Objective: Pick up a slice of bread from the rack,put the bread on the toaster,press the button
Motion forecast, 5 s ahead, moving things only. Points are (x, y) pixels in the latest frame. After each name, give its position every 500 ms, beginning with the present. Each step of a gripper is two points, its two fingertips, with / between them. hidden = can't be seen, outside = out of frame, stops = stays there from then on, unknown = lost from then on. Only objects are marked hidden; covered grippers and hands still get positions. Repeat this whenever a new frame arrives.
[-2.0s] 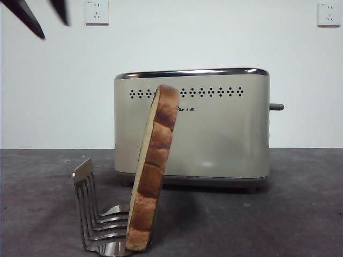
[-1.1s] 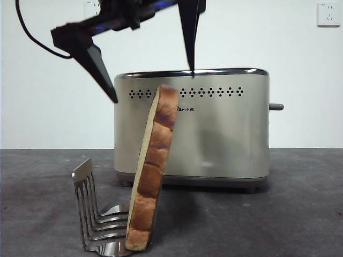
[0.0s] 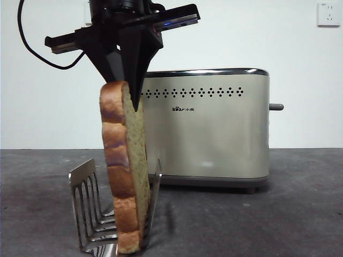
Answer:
slice of bread: (125, 167) (125, 69) (157, 0) (172, 0) (181, 20) (179, 38) (182, 58) (187, 77) stops
left gripper: (121, 109)/(136, 111) (116, 30)/(131, 32) outside outside outside (176, 19)/(174, 20) (188, 33)/(186, 35) (197, 53)/(196, 56) (205, 57)/(194, 59) outside outside
right gripper: outside outside outside outside outside outside outside outside outside (326, 40)/(328, 43) (286, 66)/(287, 68)

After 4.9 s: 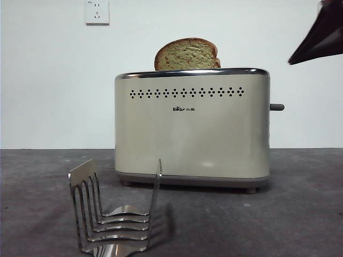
slice of bread: (188, 78) (188, 78) (188, 84) (188, 99) (188, 106) (188, 108) (188, 108) (188, 99) (188, 79) stops
gray toaster lever: (277, 107) (277, 107) (277, 114) (277, 127) (276, 139) (276, 142) (276, 142) (276, 125) (277, 109) stops
right gripper: (288, 62)/(290, 64) (276, 82)/(278, 84) (272, 105)/(274, 107) (273, 121)/(275, 123) (271, 132)/(273, 135) (270, 134)/(272, 137) (270, 134)/(272, 137) (281, 120)/(283, 123) (296, 27)/(297, 29) outside outside

